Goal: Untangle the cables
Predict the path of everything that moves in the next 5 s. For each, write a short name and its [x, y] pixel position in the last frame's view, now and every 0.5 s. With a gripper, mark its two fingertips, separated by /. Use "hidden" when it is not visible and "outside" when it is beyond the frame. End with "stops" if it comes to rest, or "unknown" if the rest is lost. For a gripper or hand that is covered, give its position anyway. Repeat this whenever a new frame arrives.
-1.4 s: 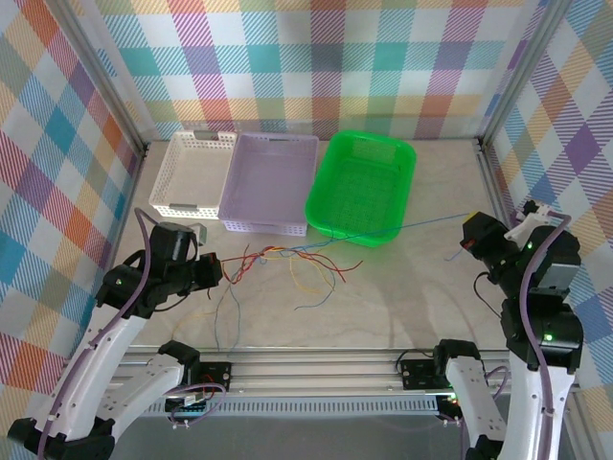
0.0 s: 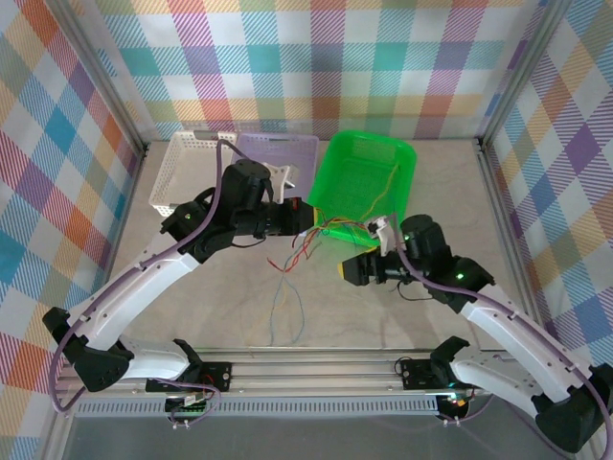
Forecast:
red cable: [316, 240] [319, 242] [321, 245] [324, 247] [334, 245] [344, 243] [346, 241] [338, 239] [342, 259] [348, 276] [345, 281]
red cable: [330, 235] [334, 238] [337, 242] [340, 245] [351, 243] [362, 241] [365, 240] [354, 240] [345, 258] [344, 272] [343, 276]
red cable: [324, 238] [328, 241] [331, 243] [335, 246] [345, 244] [354, 243] [357, 241] [348, 240] [340, 260] [342, 274] [341, 278]
yellow cable: [351, 216] [348, 219] [345, 222] [341, 225] [344, 229] [348, 233] [349, 237] [347, 242] [345, 266] [339, 282] [339, 286]
yellow cable: [302, 259] [294, 268] [287, 278] [280, 287] [288, 282] [297, 276] [305, 269] [313, 258] [330, 290] stops
blue cable: [350, 241] [350, 246] [350, 250] [350, 255] [357, 250] [364, 245] [371, 245] [376, 253] [368, 269] [355, 287] [350, 294]
blue cable: [293, 286] [290, 281] [286, 277] [283, 273] [288, 271] [294, 269] [298, 266] [301, 261] [323, 283] [328, 292] [332, 299]
robot's left gripper: [316, 217]/[316, 217] [326, 220]/[326, 220] [335, 220]/[335, 220] [344, 224]/[344, 224] [346, 226]/[346, 226] [346, 222]/[346, 222] [353, 221]/[354, 221] [357, 227]/[357, 227] [303, 238]/[328, 239] [297, 259]/[319, 255] [311, 256]/[321, 253]
robot's right gripper: [339, 266]/[355, 259] [313, 281]/[329, 269] [307, 256]/[323, 247] [295, 263]/[311, 251] [289, 262]/[304, 250] [299, 249]/[308, 242] [302, 248]/[310, 242] [313, 241]/[313, 240] [323, 254]/[324, 254] [315, 266]/[315, 266] [309, 268]/[310, 268]

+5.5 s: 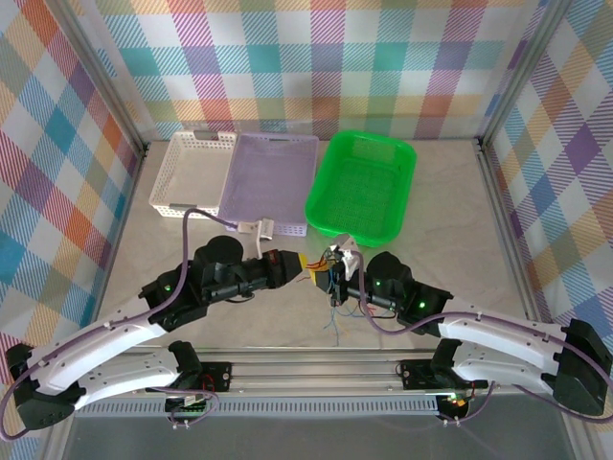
red cable: [345, 281] [337, 271] [388, 247] [399, 224] [383, 202] [369, 186] [360, 190] stops
red cable: [337, 275] [284, 261] [226, 266] [222, 268] [254, 267] [281, 266] [285, 265] [286, 264] [286, 263] [284, 263] [280, 247]
red cable: [335, 277] [282, 263] [223, 268] [220, 270] [252, 270] [279, 269] [282, 267] [283, 266] [283, 265] [281, 265] [278, 249]
yellow cable: [337, 286] [305, 270] [238, 269] [229, 271] [260, 275] [285, 278] [288, 277] [289, 277] [289, 276] [288, 275] [320, 270]
yellow cable: [330, 291] [295, 278] [248, 287] [242, 290] [263, 290] [280, 289] [283, 288] [284, 288] [286, 288] [289, 287] [347, 280]
blue cable: [350, 294] [311, 277] [277, 283] [277, 287] [300, 290] [319, 292] [320, 292] [322, 292] [322, 292] [323, 290] [371, 284]
blue cable: [334, 300] [284, 272] [227, 273] [223, 276] [256, 280] [282, 283] [285, 282] [286, 281] [288, 278] [291, 274] [340, 263]
robot's left gripper: [304, 259]/[305, 259] [227, 242]/[228, 242] [167, 250]/[168, 249] [190, 252]/[191, 251] [240, 233]/[241, 233] [262, 230]/[263, 230] [267, 227]/[268, 227] [268, 227]/[269, 227] [271, 228]/[272, 227] [269, 228]/[270, 228] [219, 232]/[220, 232]
robot's right gripper: [311, 269]/[311, 269] [358, 259]/[359, 259] [406, 244]/[407, 244] [412, 211]/[413, 212] [387, 182]/[387, 182] [372, 173]/[377, 175] [368, 168]/[384, 173] [321, 238]/[334, 235] [292, 266]/[304, 259] [297, 259]/[298, 259] [364, 240]/[364, 240]

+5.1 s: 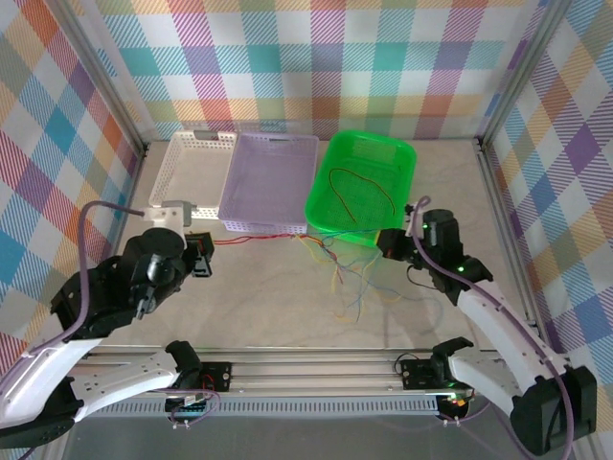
red cable: [280, 243] [211, 230] [196, 230] [84, 244] [197, 238] [231, 239] [258, 235] [270, 229] [271, 224] [269, 221] [265, 222]
red cable: [277, 245] [206, 231] [190, 231] [82, 246] [193, 241] [228, 240] [255, 237] [267, 232] [268, 227] [266, 224] [262, 226]
yellow cable: [328, 269] [305, 259] [308, 247] hidden [221, 266] [237, 272] [266, 269] [282, 264] [290, 258] [293, 254] [292, 253]
yellow cable: [362, 278] [364, 244] [369, 239] [402, 254] [332, 251] [308, 261] [307, 270] stops
blue cable: [383, 283] [391, 278] [391, 271] [405, 273] [374, 270] [356, 265] [354, 258] stops
blue cable: [352, 261] [362, 242] [368, 233] [414, 242] [315, 255] [309, 265] [309, 263] stops
robot's left gripper: [205, 234]/[206, 234] [123, 236]/[125, 235] [94, 235]/[96, 235] [73, 244]/[74, 244] [150, 225]/[151, 225] [199, 218]/[200, 218] [227, 213]/[228, 213] [222, 204]/[223, 203] [222, 202]/[222, 202] [218, 203]/[219, 203] [215, 203]/[216, 203]
robot's right gripper: [378, 236]/[378, 236] [415, 235]/[416, 236] [428, 226]/[429, 226] [428, 222]/[428, 222] [346, 230]/[346, 230] [318, 247]/[330, 245] [297, 252]/[311, 241] [279, 288]/[293, 277] [293, 288]/[309, 276] [296, 286]/[311, 276] [296, 282]/[312, 274]

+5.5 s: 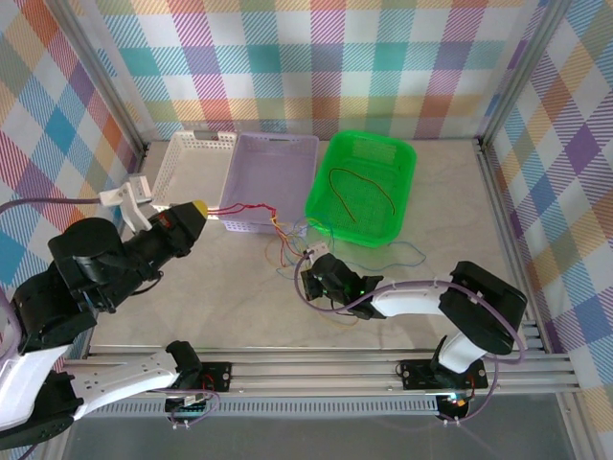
green basket: [361, 188] [361, 188] [361, 188] [361, 188] [361, 188] [361, 188] [361, 188] [365, 188] [368, 189] [371, 188] [374, 188]
red cable: [261, 223] [244, 228] [147, 238] [182, 241] [196, 242] [203, 243] [211, 244] [218, 245] [225, 246] [235, 245] [246, 243]
red cable: [258, 227] [239, 229] [145, 240] [181, 242] [194, 243] [201, 244] [209, 245] [216, 246] [223, 247] [233, 246] [244, 245]
yellow cable: [290, 252] [340, 236] [402, 202] [370, 185] [334, 182] [296, 182] [259, 182] [257, 192] [256, 202] [263, 204] [273, 203]
robot's left gripper: [207, 204]/[208, 204] [155, 222]/[155, 222] [109, 235]/[110, 235] [137, 235]/[138, 234] [161, 237]/[162, 237] [172, 239]/[173, 239] [178, 241]/[179, 240] [184, 243]/[185, 243] [187, 243]/[188, 243] [190, 244]/[191, 243] [214, 236]/[215, 236]
robot's right gripper: [304, 271]/[305, 271] [380, 245]/[380, 245] [432, 247]/[433, 247] [405, 223]/[406, 223] [351, 185]/[352, 185] [320, 164]/[321, 164] [307, 186]/[307, 186] [291, 197]/[292, 196] [293, 199]/[298, 198] [267, 186]/[289, 181] [263, 216]/[278, 198]

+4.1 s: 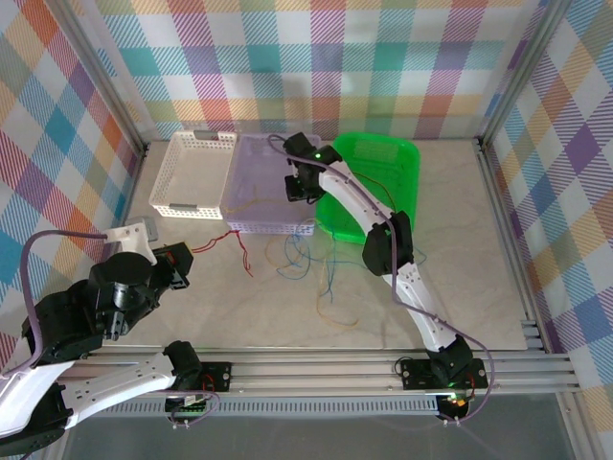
red cable: [226, 246] [237, 244] [248, 242] [263, 250] [269, 252] [276, 266] [278, 278] [278, 282] [280, 284] [284, 283] [286, 283]
red cable: [224, 247] [235, 246] [246, 244] [261, 252] [266, 253] [271, 265] [273, 279] [274, 283] [276, 285] stops
yellow cable: [256, 204] [265, 204] [275, 203] stops
robot's left gripper: [188, 243]/[189, 243] [193, 243]/[194, 242] [222, 234]/[223, 234] [254, 233]/[255, 233] [235, 232]/[263, 228] [232, 256]/[255, 252] [236, 238]/[247, 228] [256, 225]/[263, 219] [260, 221]/[260, 221] [266, 223]/[266, 223] [270, 225]/[270, 225]
robot's right gripper: [294, 196]/[304, 194] [254, 184]/[276, 177] [260, 235]/[274, 213] [258, 243]/[268, 221] [270, 236]/[271, 235] [277, 246]/[277, 246] [276, 259]/[277, 258] [275, 261]/[275, 260] [273, 267]/[274, 261] [277, 267]/[281, 252] [274, 256]/[277, 248]

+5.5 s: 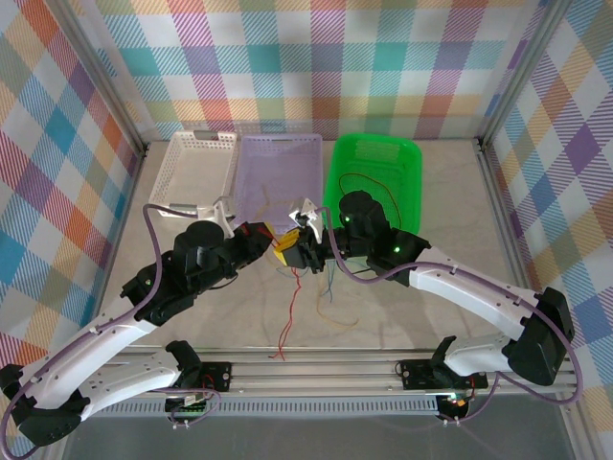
red cable: [287, 283] [295, 273] [329, 220] [379, 180] [401, 174] [422, 160] [443, 144] [402, 163] [370, 183] [365, 206] [371, 213]
red cable: [283, 286] [282, 279] [273, 243] [254, 227] [235, 238] [176, 265] [107, 295] [178, 281] [189, 267] [204, 261] [217, 255]
robot's left gripper: [271, 228]/[271, 228] [263, 231]/[263, 231] [231, 230]/[231, 230] [177, 242]/[177, 242] [156, 253]/[156, 253] [104, 281]/[104, 281] [82, 292]/[82, 292] [132, 266]/[132, 266] [161, 248]/[161, 248] [181, 241]/[182, 241] [190, 234]/[190, 234]
robot's right gripper: [275, 252]/[276, 248] [297, 236]/[297, 236] [351, 200]/[351, 199] [435, 156]/[436, 156] [451, 151]/[452, 151] [481, 131]/[482, 132] [463, 122]/[464, 122] [422, 136]/[423, 136] [395, 162]/[395, 162] [373, 188]/[373, 188] [363, 187]/[375, 188]

